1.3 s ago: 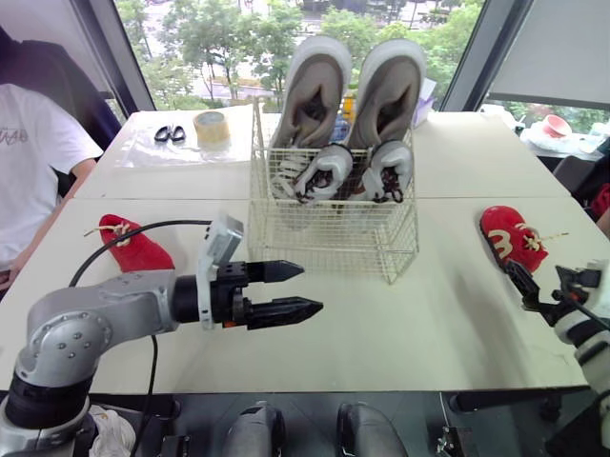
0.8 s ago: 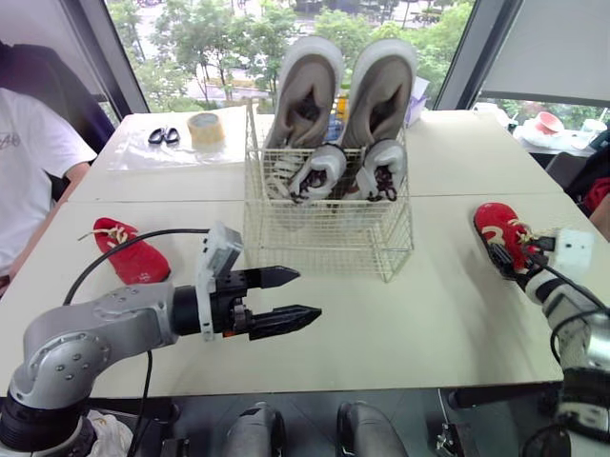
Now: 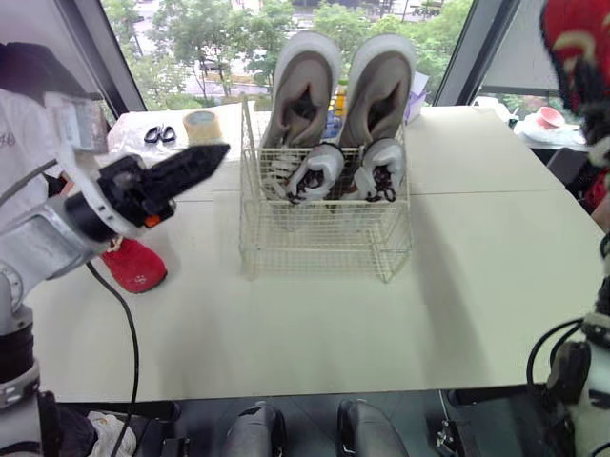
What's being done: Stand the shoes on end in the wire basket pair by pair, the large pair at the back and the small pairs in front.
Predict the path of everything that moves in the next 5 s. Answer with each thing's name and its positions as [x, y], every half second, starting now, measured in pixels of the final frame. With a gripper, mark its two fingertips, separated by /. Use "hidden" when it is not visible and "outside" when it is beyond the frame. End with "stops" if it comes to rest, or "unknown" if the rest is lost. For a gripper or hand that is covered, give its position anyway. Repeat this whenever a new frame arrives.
red baby shoe: [584, 49] hidden [337, 36] [328, 32] [242, 8] [250, 10] [286, 17] [342, 52] [411, 123] [381, 167] [351, 211]
left gripper: [219, 149]/[231, 147] [209, 12]/[211, 25] [253, 25]/[257, 7] [258, 28]/[269, 10] [199, 5]/[196, 1] [213, 16]/[211, 15] [246, 37]/[251, 34] [256, 90]/[275, 88] [237, 164]/[275, 169] [225, 171]/[260, 175] [213, 177]/[246, 182]
right gripper: [580, 60]/[606, 53] outside [354, 62]/[375, 24] [356, 88]/[385, 13] [371, 19]/[391, 1] [379, 0]/[393, 0] [383, 0]/[396, 0] [402, 30]/[409, 25] [431, 100]/[428, 82] [419, 144]/[416, 109] [406, 188]/[403, 137]

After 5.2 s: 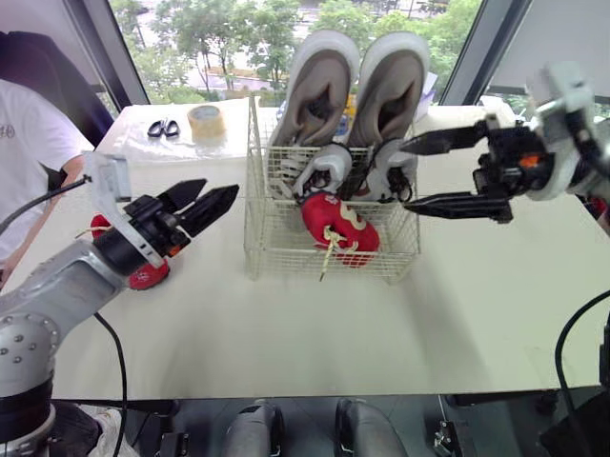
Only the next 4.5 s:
red baby shoe: [129, 254] [129, 254] [129, 254] [126, 253] [89, 211] [224, 59] [244, 123] [265, 186] [271, 215] [270, 218]
left gripper: [208, 180]/[240, 185] [76, 173]/[105, 167] [88, 217]/[103, 228] [107, 236]/[120, 242] [71, 183]/[90, 194] [187, 23]/[194, 30] [213, 101]/[222, 109] [239, 178]/[250, 188] [231, 239]/[251, 254] [213, 269]/[241, 288]
right gripper: [401, 206]/[398, 148] [417, 303]/[382, 233] [417, 290]/[389, 229] [414, 291]/[391, 231] [413, 272]/[396, 214] [399, 238]/[388, 191] [404, 244]/[398, 201] [408, 249]/[409, 210] [408, 262]/[413, 226] [407, 272]/[414, 238]

